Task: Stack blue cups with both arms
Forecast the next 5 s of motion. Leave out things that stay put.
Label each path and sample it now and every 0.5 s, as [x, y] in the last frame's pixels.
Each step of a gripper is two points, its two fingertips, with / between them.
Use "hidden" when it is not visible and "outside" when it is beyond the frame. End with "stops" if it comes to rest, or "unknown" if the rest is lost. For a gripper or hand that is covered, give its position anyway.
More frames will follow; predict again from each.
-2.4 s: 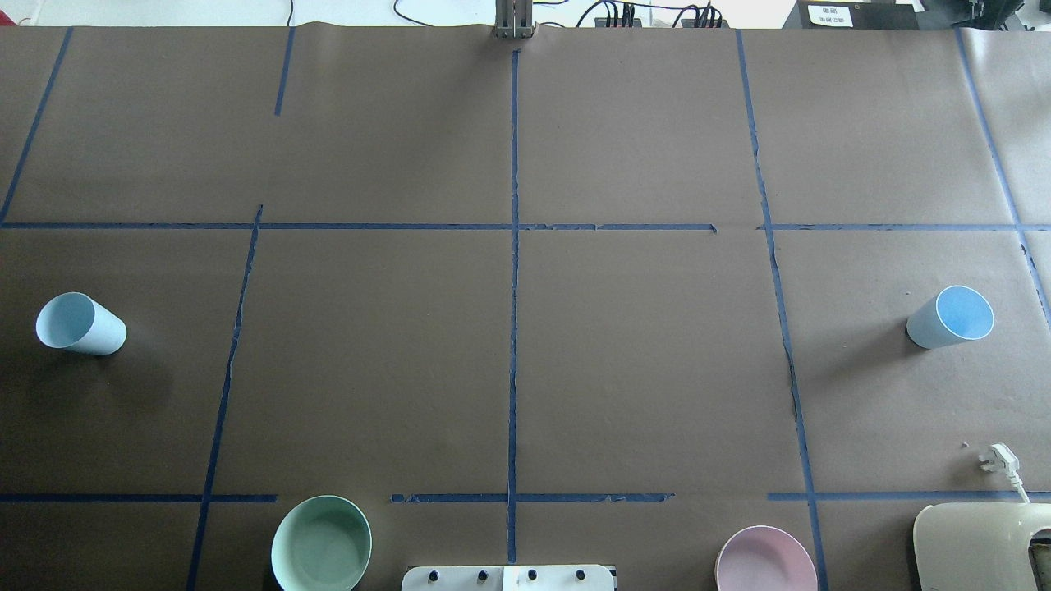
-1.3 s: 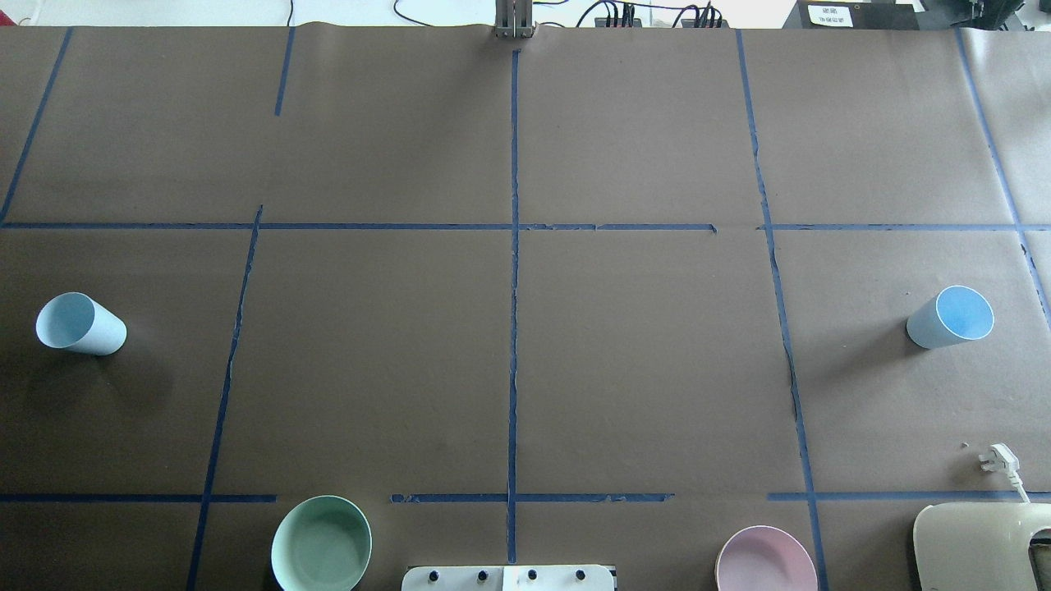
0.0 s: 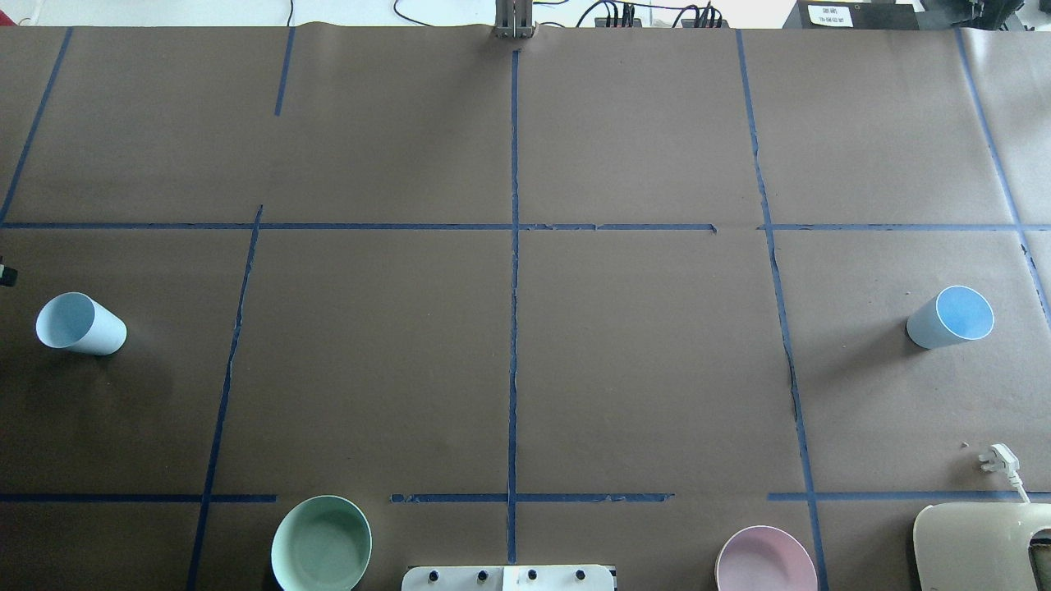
light blue cup: [81, 323] [83, 322] [86, 321] [89, 320] [185, 273] [332, 272] [435, 296] [516, 325] stops
robot's left gripper: outside/[39, 287] [13, 311]/[73, 313] [43, 325]/[77, 326] [72, 323]/[74, 323] [159, 275]/[162, 275] [343, 271]/[346, 271] [471, 310]/[473, 310] [489, 326]/[492, 327] [446, 309]/[494, 315] [270, 262]/[335, 282] [0, 222]/[63, 252]

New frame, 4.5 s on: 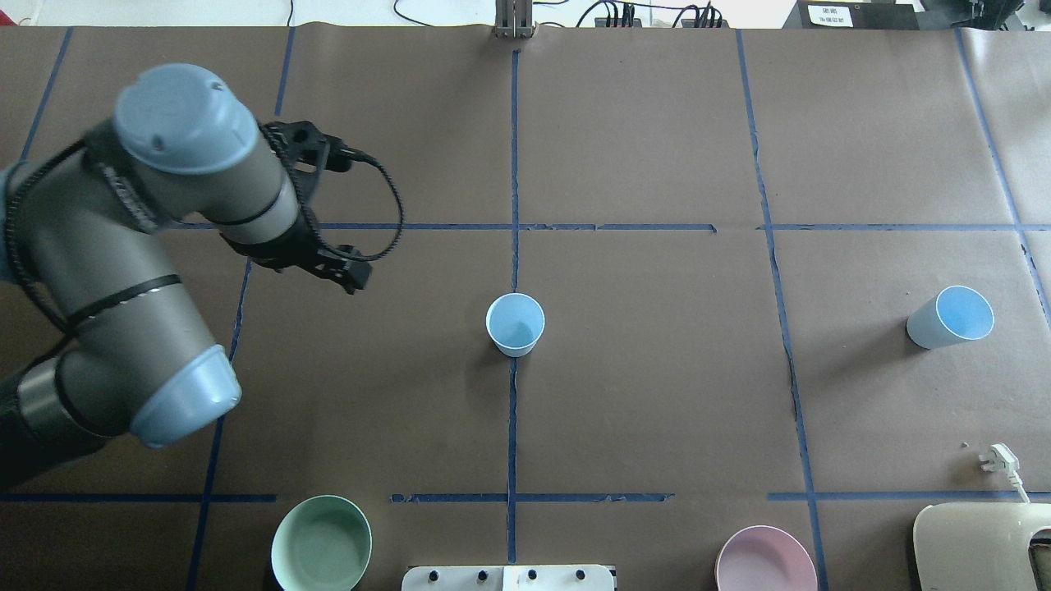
blue cup: [951, 317] [951, 317] [951, 317] [951, 317] [951, 317] [951, 317] [951, 317] [947, 314] [879, 285] [795, 260] [662, 260]
robot's left gripper: [286, 265]/[351, 284] [22, 223]/[85, 253] outside outside stops
robot's right gripper: outside outside outside outside [1016, 289]/outside [972, 305]/[1028, 297] [954, 320]/[1006, 311] [958, 316]/[965, 315] [917, 294]/[919, 294] [767, 260]/[768, 260] [646, 268]/[648, 269]

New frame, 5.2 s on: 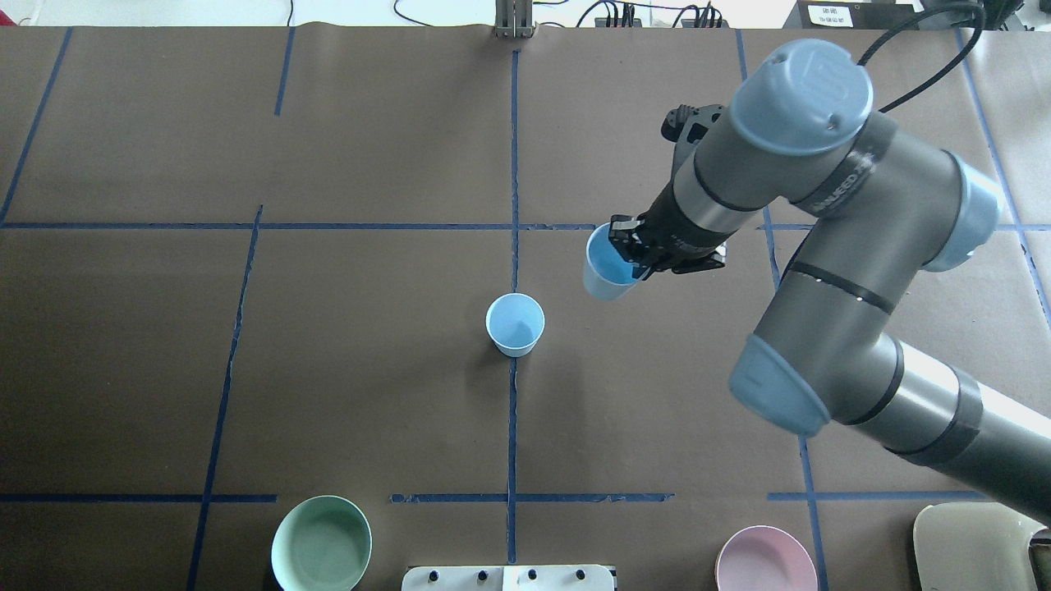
blue cup: [614, 261] [523, 299] [512, 317] stops
robot's right gripper: [610, 285]/[612, 285] [542, 311]/[544, 312] [538, 317]/[541, 318] [519, 307]/[574, 320] [656, 235]/[722, 238] [907, 223]/[966, 209] outside outside stops

